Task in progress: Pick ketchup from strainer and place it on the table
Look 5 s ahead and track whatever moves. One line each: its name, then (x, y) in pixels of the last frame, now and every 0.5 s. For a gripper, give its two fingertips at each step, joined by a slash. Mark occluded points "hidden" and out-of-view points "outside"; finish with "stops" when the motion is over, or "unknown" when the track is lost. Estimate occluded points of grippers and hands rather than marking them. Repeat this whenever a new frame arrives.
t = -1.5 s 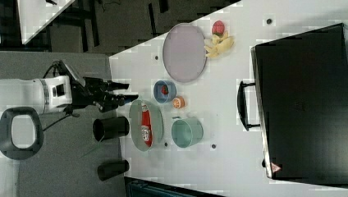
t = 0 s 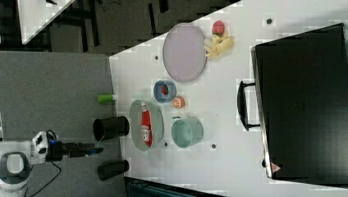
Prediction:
red ketchup bottle: (146, 126) (146, 126) (146, 126) (146, 126) (146, 126) (144, 126) (136, 125) (109, 122) (116, 106) (142, 84) (182, 80)
black robot gripper: (95, 145)/(103, 150) (116, 143)/(124, 145) (136, 140)/(143, 141) (140, 138)/(147, 138) (144, 135)/(151, 135) (145, 134)/(151, 135) (137, 134)/(145, 135) (110, 132)/(118, 134) (115, 116)/(124, 120) (140, 93)/(150, 99) (178, 92)/(188, 98)

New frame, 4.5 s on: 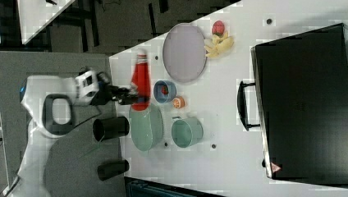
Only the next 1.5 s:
red ketchup bottle: (141, 84) (181, 79) (200, 90) (216, 99)
black robot gripper: (138, 93)/(148, 99) (177, 91)/(187, 98) (194, 102)/(204, 108) (210, 112)/(219, 117)

